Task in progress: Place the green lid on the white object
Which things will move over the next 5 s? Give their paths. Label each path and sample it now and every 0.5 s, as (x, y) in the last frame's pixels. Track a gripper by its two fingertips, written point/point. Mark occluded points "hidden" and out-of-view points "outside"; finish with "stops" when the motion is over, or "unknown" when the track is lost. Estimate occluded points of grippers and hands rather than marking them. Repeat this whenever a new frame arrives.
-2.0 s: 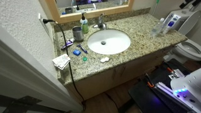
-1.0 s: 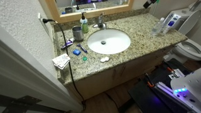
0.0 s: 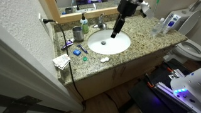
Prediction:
gripper: (115, 29)/(113, 36) (110, 36)/(109, 43) (99, 44)/(100, 53) (96, 44)/(96, 53) (87, 52)/(88, 62) (86, 53)/(86, 62) (84, 53)/(84, 63) (83, 55)/(82, 62) (85, 56)/(84, 63) (86, 56)/(85, 62) (85, 57)/(84, 60)

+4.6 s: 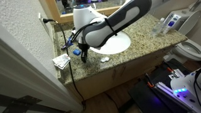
green lid: (85, 59) (89, 58) (93, 58) (98, 58) (105, 59) (105, 59) (103, 60) (104, 60) (104, 60) (103, 60) (102, 60)
gripper: (86, 56)/(85, 62) (85, 57)/(84, 60) (87, 57)/(86, 60) (99, 55)/(99, 59) (105, 56)/(104, 60) (105, 56)/(104, 59) (103, 57)/(103, 60) (103, 57)/(103, 61) (104, 58)/(103, 61) (103, 57)/(102, 60) (102, 58)/(101, 61)

